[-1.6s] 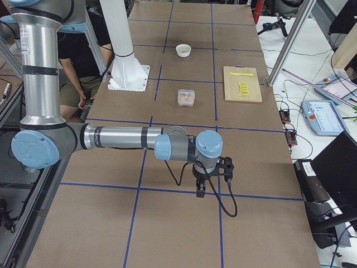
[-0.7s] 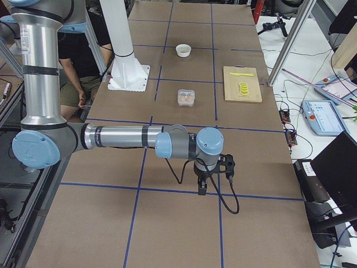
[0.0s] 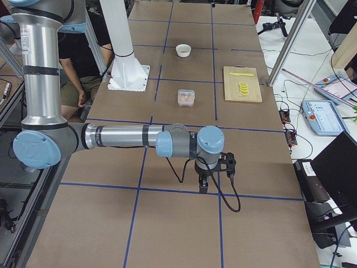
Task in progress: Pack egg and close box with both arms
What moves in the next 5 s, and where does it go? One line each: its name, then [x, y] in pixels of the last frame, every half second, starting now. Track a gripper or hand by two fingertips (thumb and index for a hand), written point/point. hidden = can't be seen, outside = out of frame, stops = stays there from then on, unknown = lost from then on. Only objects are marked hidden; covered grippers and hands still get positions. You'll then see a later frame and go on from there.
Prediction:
robot's left gripper: [217, 3]/[213, 8] [198, 20]/[198, 24] [183, 36]/[185, 41] [183, 44]/[185, 49] [183, 46]/[185, 51] [183, 47]/[185, 52] [182, 49]/[183, 54] [181, 50]/[183, 55] stops

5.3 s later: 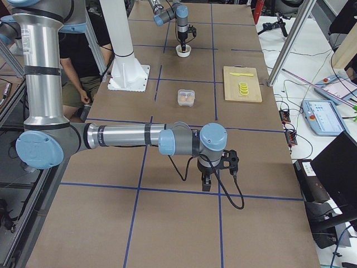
brown egg: [184, 51] [188, 46] [192, 43] [190, 61] [187, 79] [187, 88] [188, 91] [190, 95] hidden hidden hidden
hand on the left: [89, 100]/[88, 104] [90, 99]/[88, 103] [91, 98]/[89, 103] [91, 99]/[89, 103] [91, 99]/[89, 103] [93, 95]/[91, 99] [96, 90]/[94, 94] [99, 85]/[97, 89] outside outside outside
robot's left gripper: [183, 52]/[183, 55] [185, 44]/[186, 46] [192, 44]/[193, 46] [194, 62]/[195, 63] [186, 84]/[186, 85] [188, 90]/[188, 91] [188, 87]/[188, 89] [190, 75]/[189, 77] [195, 52]/[195, 56] [209, 32]/[210, 37] [214, 24]/[214, 30]
robot's right gripper: [205, 167]/[205, 187] [205, 167]/[205, 187] [206, 165]/[206, 185] [206, 165]/[206, 185] [205, 163]/[206, 183] [205, 164]/[205, 183] [206, 161]/[206, 181] [210, 143]/[210, 161] [204, 118]/[203, 131] [190, 114]/[190, 114] [187, 99]/[187, 99]

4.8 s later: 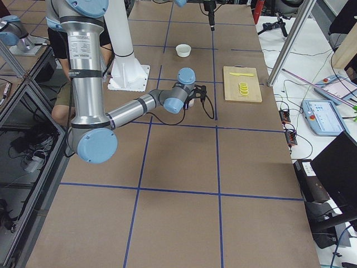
robot's left gripper: [213, 27]/[212, 32] [215, 23]/[214, 28] [215, 21]/[214, 27] [219, 7]/[216, 13] outside outside outside stops
robot's right gripper: [187, 106]/[187, 106] [190, 90]/[190, 90] [194, 73]/[194, 75] [204, 69]/[202, 79] [212, 95]/[214, 108] [205, 134]/[208, 151] [200, 157]/[201, 175] [196, 168]/[196, 188] [195, 170]/[195, 190] [197, 168]/[197, 188] [197, 168]/[198, 188]

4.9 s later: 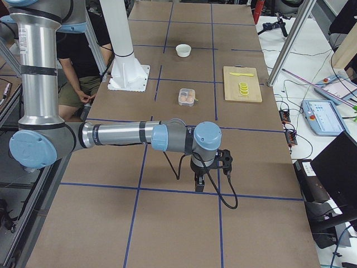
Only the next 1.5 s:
robot's right gripper: [197, 168]/[198, 188] [200, 173]/[201, 193] [204, 176]/[204, 196] [205, 175]/[205, 195]

